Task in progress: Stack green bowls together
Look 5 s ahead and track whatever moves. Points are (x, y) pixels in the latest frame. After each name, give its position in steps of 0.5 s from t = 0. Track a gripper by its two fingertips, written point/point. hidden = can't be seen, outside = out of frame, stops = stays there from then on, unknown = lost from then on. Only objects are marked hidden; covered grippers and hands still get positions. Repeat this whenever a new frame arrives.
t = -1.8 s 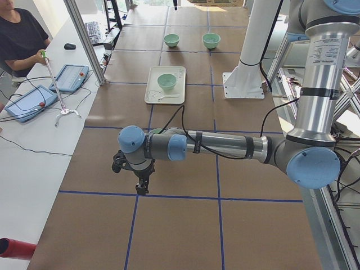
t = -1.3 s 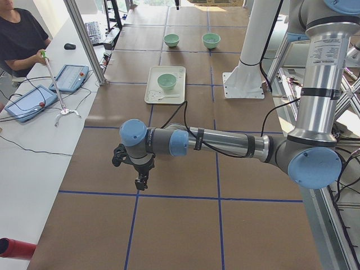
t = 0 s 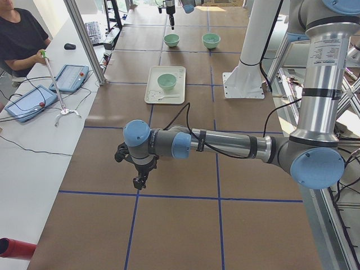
green bowl: (172, 40) (172, 40) (172, 40) (171, 40) (169, 42) (168, 56) (168, 69) (167, 74) (167, 76) (166, 78) (166, 79)
robot's left gripper: (144, 186)/(154, 169) (143, 186)/(154, 169) (143, 186)/(154, 169) (144, 187)/(154, 169) (143, 184)/(154, 167) (142, 177)/(153, 160) (140, 176)/(152, 160) (141, 177)/(153, 161) stops
robot's right gripper: (172, 31)/(171, 27) (172, 38)/(172, 34) (173, 40)/(173, 36) (172, 40)/(172, 39) (168, 43)/(168, 42) (170, 59)/(170, 59) (171, 68)/(171, 68) (170, 72)/(170, 72) (170, 73)/(170, 73) stops

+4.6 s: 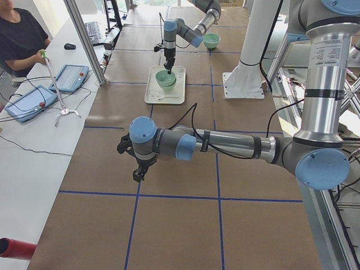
green bowl: hidden hidden hidden (156, 142) (156, 142) (156, 142) (157, 141) (159, 123) (162, 95) (165, 76) (166, 77)
robot's left gripper: (142, 178)/(154, 162) (142, 178)/(154, 162) (141, 174)/(153, 157) (153, 158)/(158, 143) (155, 154)/(158, 142) (156, 154)/(159, 143) (156, 150)/(157, 150) (152, 130)/(153, 130) (162, 93)/(162, 92) (167, 81)/(167, 81) (169, 83)/(169, 82)
robot's right gripper: (168, 75)/(169, 75) (169, 75)/(169, 75) (167, 76)/(170, 73) (163, 64)/(169, 60) (166, 55)/(170, 51) (166, 55)/(171, 51) (166, 55)/(171, 51) (166, 52)/(171, 49) (167, 46)/(171, 42) stops

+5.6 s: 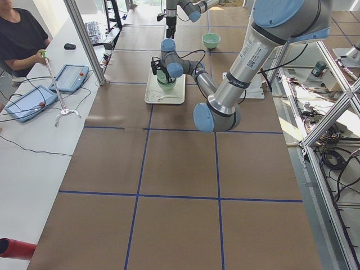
robot's left gripper: (168, 83)/(168, 83) (168, 84)/(168, 83) (167, 88)/(166, 80) (161, 92)/(162, 81) (147, 121)/(154, 109) (134, 170)/(145, 154) (138, 190)/(146, 170) (147, 192)/(153, 172) (150, 187)/(157, 168) (152, 189)/(159, 170) (157, 191)/(163, 172)
robot's right gripper: (168, 45)/(172, 41) (168, 45)/(172, 41) (168, 45)/(172, 41) (167, 40)/(170, 36) (168, 25)/(169, 20) (172, 13)/(172, 8) (176, 11)/(175, 7) stops

